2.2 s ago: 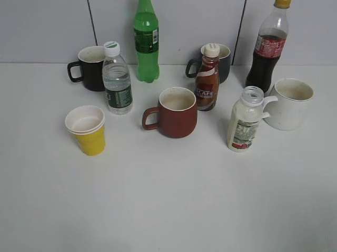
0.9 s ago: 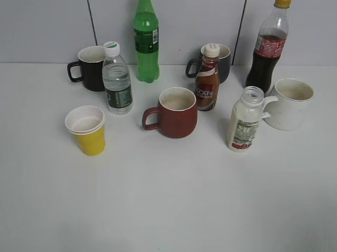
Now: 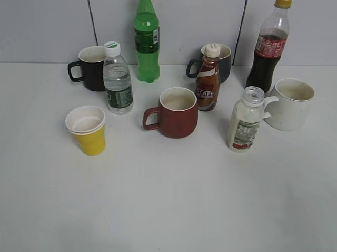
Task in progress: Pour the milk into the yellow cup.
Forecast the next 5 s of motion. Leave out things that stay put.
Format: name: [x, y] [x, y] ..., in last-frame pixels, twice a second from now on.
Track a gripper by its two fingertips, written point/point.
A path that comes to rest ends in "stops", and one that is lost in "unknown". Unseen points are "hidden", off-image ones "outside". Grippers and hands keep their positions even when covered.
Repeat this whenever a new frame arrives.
yellow paper cup: [86, 130] [86, 130] [86, 130] [86, 130] [86, 130] [87, 128] [88, 123] [90, 120] [93, 117] [95, 114] [92, 112]
robot's left gripper: outside outside outside [9, 120]/[21, 121] [44, 132]/[65, 141] [69, 129]/[87, 142] [82, 125]/[98, 137] [103, 114]/[118, 126] [105, 115]/[115, 123] [104, 111]/[113, 119] [101, 110]/[111, 117]
robot's right gripper: outside outside [283, 60]/[319, 51] [248, 115]/[278, 104] [238, 133]/[266, 123] [233, 142]/[259, 133] [232, 135]/[258, 126] [232, 135]/[258, 126] [238, 129]/[265, 123] [244, 143]/[272, 136] [235, 122]/[262, 116]

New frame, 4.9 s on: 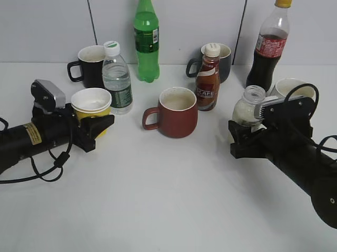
yellow paper cup: [92, 112] [92, 111] [92, 110] [93, 109] [97, 104] [121, 117] [143, 120] [146, 123] [148, 127] [150, 129] [153, 131]
open milk bottle: [247, 119] [247, 119] [247, 114] [248, 105] [217, 77] [182, 71] [184, 79] [184, 84] [183, 81] stops
robot's left gripper: [101, 110]/[111, 118] [101, 110]/[111, 118] [101, 110]/[111, 118] [102, 108]/[112, 116] [110, 102]/[118, 111] [134, 115]/[140, 127] [157, 121]/[164, 133] [161, 122]/[168, 135] [163, 126]/[169, 140] [166, 129]/[171, 144] [168, 131]/[174, 146]
robot's right gripper: [233, 124]/[261, 117] [231, 128]/[257, 122] [232, 126]/[251, 122] [232, 115]/[251, 109] [201, 90]/[218, 77] [172, 86]/[184, 67] [175, 88]/[181, 65] [178, 88]/[179, 64] [178, 84]/[177, 60] [178, 83]/[176, 60] [178, 81]/[174, 58]

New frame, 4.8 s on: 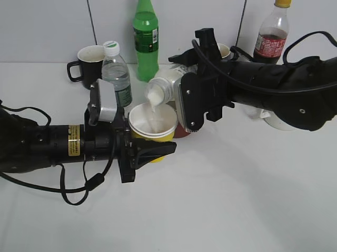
yellow paper cup: [153, 131] [153, 131] [153, 131] [153, 131] [146, 128] [119, 115] [94, 103] [92, 109] [103, 118] [105, 120] [106, 122]
open milk bottle: [183, 80] [183, 80] [183, 80] [183, 79] [189, 75] [215, 65] [242, 59] [241, 96] [242, 105] [240, 111] [239, 113]
robot's left gripper: [168, 131]/[174, 146] [168, 131]/[174, 146] [168, 131]/[174, 146] [168, 131]/[174, 146] [168, 129]/[174, 143] [146, 111]/[154, 122] [109, 102]/[118, 110] [104, 109]/[114, 115] [114, 118]/[122, 125] [112, 120]/[128, 131] [104, 120]/[121, 132]
robot's right gripper: [178, 81]/[175, 58] [178, 81]/[174, 58] [179, 81]/[174, 58] [179, 79]/[175, 57] [178, 79]/[178, 55] [179, 69]/[192, 49] [222, 75]/[241, 68] [222, 111]/[239, 104] [225, 118]/[242, 111] [223, 124]/[240, 117] [220, 124]/[237, 117]

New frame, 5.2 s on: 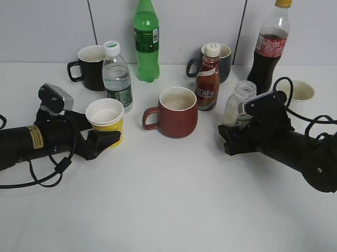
robot's left gripper: [100, 122]/[118, 134] [87, 120]/[106, 132] [59, 130]/[81, 139] [4, 138]/[34, 145] outside outside outside outside outside stops
robot's right gripper: [223, 130]/[243, 121] [237, 137]/[259, 129] [251, 152]/[276, 143] [291, 168]/[321, 158] outside outside outside outside outside stops

